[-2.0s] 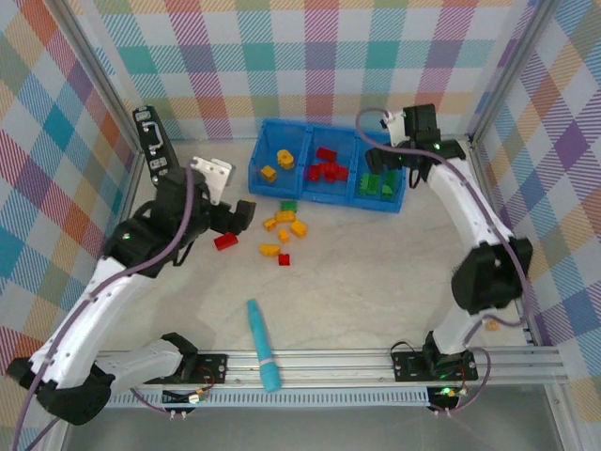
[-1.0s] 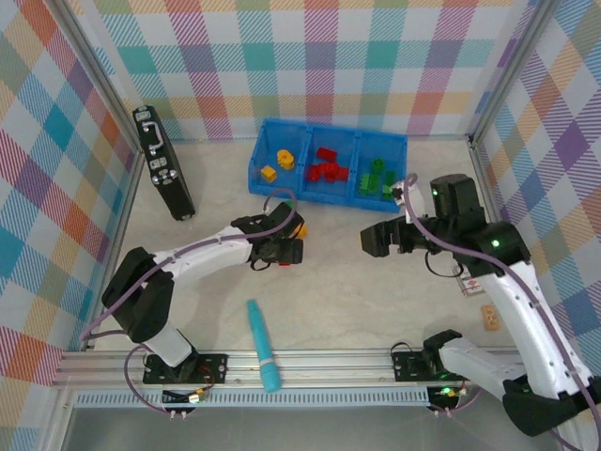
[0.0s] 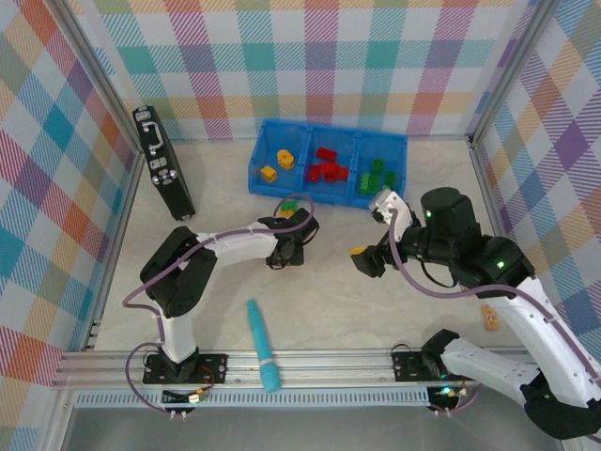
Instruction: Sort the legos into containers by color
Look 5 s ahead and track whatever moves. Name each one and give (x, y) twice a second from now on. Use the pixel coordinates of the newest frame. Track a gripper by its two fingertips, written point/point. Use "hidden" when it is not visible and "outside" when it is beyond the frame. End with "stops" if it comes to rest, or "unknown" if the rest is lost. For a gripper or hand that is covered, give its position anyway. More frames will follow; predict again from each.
robot's left gripper: (277, 257)/(294, 257) (281, 257)/(291, 257) (308, 182)/(318, 181) (318, 171)/(327, 169) (319, 173)/(332, 170) (299, 157)/(322, 158) (216, 190)/(244, 208) (197, 213)/(222, 233) (208, 221)/(232, 242) (211, 226)/(233, 245) (214, 229)/(230, 241)
robot's right gripper: (352, 250)/(376, 219) (349, 248)/(374, 217) (352, 245)/(378, 214) (352, 236)/(380, 205) (353, 236)/(381, 205) (354, 238)/(382, 208) (354, 236)/(383, 207) (350, 235)/(378, 206) (346, 236)/(373, 207) (342, 237)/(368, 208) (339, 237)/(365, 209)

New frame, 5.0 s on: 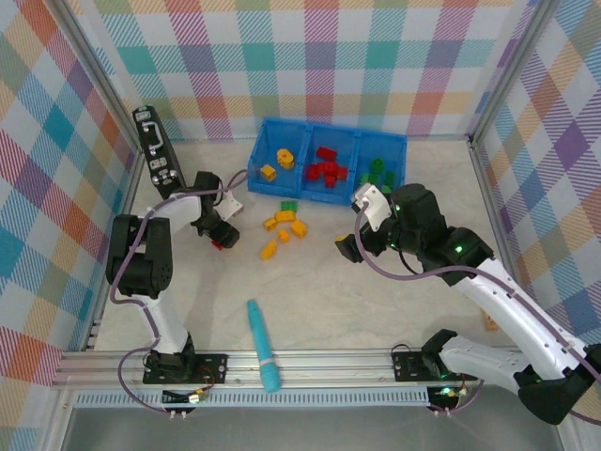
long red brick: (222, 241) (222, 243) (312, 165) hidden (333, 189) stops
curved yellow brick: (269, 250) (269, 250) (269, 250) (269, 250) (269, 250) (269, 250) hidden (265, 243) hidden (285, 177) (285, 177)
robot's left gripper: (214, 228)/(231, 241) (222, 238)/(230, 242) (309, 155)/(317, 161) (326, 160)/(339, 166) (293, 158)/(314, 169) (251, 236)/(271, 250) (265, 243)/(272, 248) (268, 194)/(274, 197) (274, 167)/(280, 168) (257, 158)/(279, 161) (252, 211)/(273, 217)
robot's right gripper: (339, 237)/(365, 209) (340, 235)/(367, 207) (341, 232)/(369, 204) (347, 230)/(375, 201) (348, 230)/(377, 200) (344, 230)/(371, 201) (340, 223)/(369, 195) (339, 223)/(367, 195) (337, 221)/(366, 194) stops

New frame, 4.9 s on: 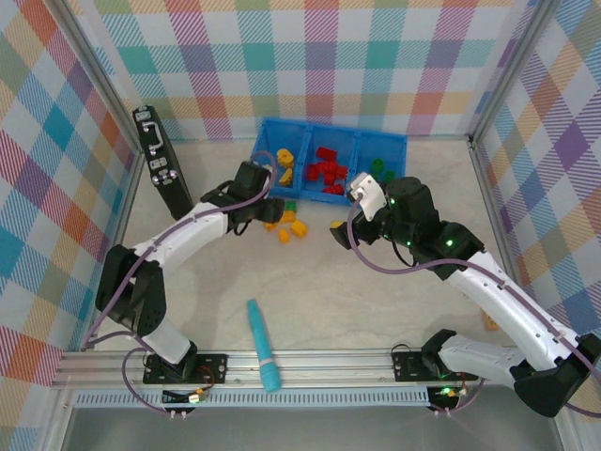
small yellow brick: (269, 224) hidden hidden hidden (257, 239) (248, 249) (240, 258) stops
robot's left gripper: (254, 200)/(276, 206) (258, 220)/(278, 225) (261, 220)/(275, 223) (261, 214)/(271, 216) (278, 164)/(288, 164) (269, 175)/(292, 178) (280, 218)/(302, 224) (294, 224)/(306, 228) (283, 205)/(296, 208) (269, 164)/(285, 165) (262, 174)/(288, 176)

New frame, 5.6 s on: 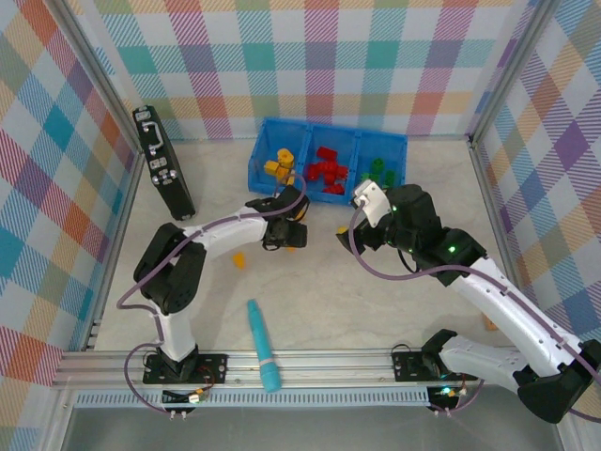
small yellow brick: (239, 260) (239, 260) (239, 260) (239, 260) (239, 260) (239, 260) hidden hidden hidden hidden (275, 177)
small yellow brick: (289, 243) hidden hidden hidden (268, 178) (268, 178) (268, 178) hidden hidden hidden (265, 179)
robot's left gripper: (279, 238)/(299, 239) (284, 243)/(291, 243) (275, 163)/(282, 163) (251, 170)/(274, 170) (211, 253)/(236, 249) (228, 263)/(252, 259) (236, 262)/(246, 261) (254, 203)/(263, 201) (269, 167)/(283, 165) (260, 167)/(287, 165) (279, 205)/(306, 209)
robot's right gripper: (342, 228)/(370, 201) (342, 228)/(370, 200) (342, 230)/(370, 202) (343, 230)/(372, 202) (338, 234)/(365, 207) (335, 233)/(362, 206) (337, 232)/(364, 206) (340, 232)/(367, 205) (322, 231)/(350, 214) (322, 217)/(353, 203) (335, 209)/(366, 196)

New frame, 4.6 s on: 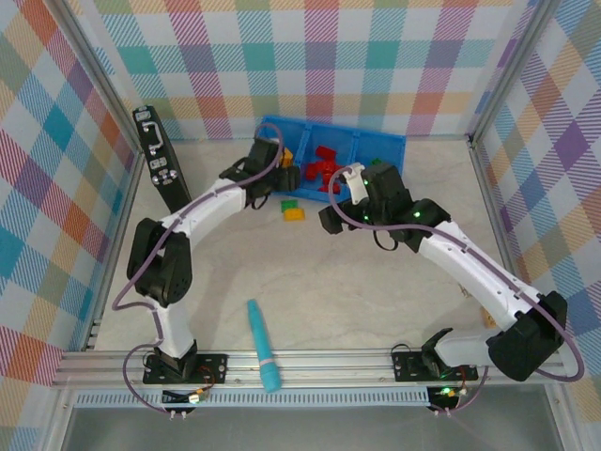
long yellow brick: (293, 214) hidden hidden hidden hidden hidden hidden hidden (271, 162) stops
robot's left gripper: (266, 176)/(293, 176) (278, 211)/(305, 214) (282, 216)/(308, 218) (283, 215)/(300, 215) (272, 206)/(288, 206) (258, 151)/(278, 147) (254, 161)/(278, 157) (264, 197)/(290, 197) (275, 204)/(300, 205) (285, 202)/(297, 202) (297, 205)/(309, 206)
robot's right gripper: (325, 213)/(356, 199) (335, 209)/(367, 196) (340, 207)/(371, 194) (340, 207)/(372, 194) (340, 206)/(372, 194) (341, 207)/(373, 195) (343, 212)/(374, 200) (341, 212)/(372, 200) (341, 213)/(373, 200) (342, 213)/(373, 200) (352, 207)/(385, 194)

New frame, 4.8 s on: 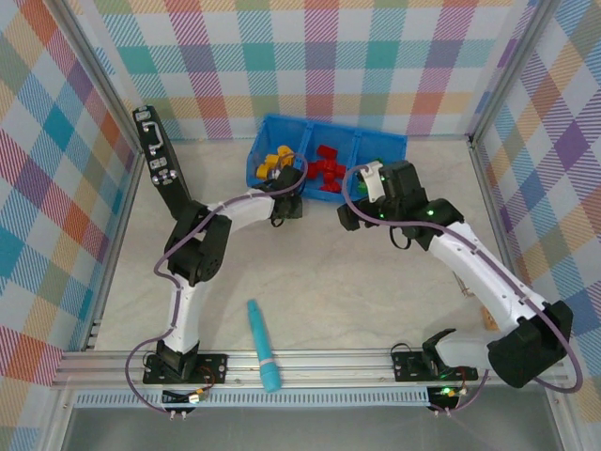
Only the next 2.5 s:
robot's left gripper: (284, 209)/(295, 209) (331, 167)/(343, 167) (362, 166)/(373, 165) (351, 162)/(380, 162) (201, 168)/(238, 165) (176, 230)/(208, 223)
robot's right gripper: (345, 210)/(377, 197) (367, 209)/(402, 198) (384, 208)/(421, 202) (385, 207)/(422, 202) (389, 219)/(424, 217) (398, 225)/(432, 226)

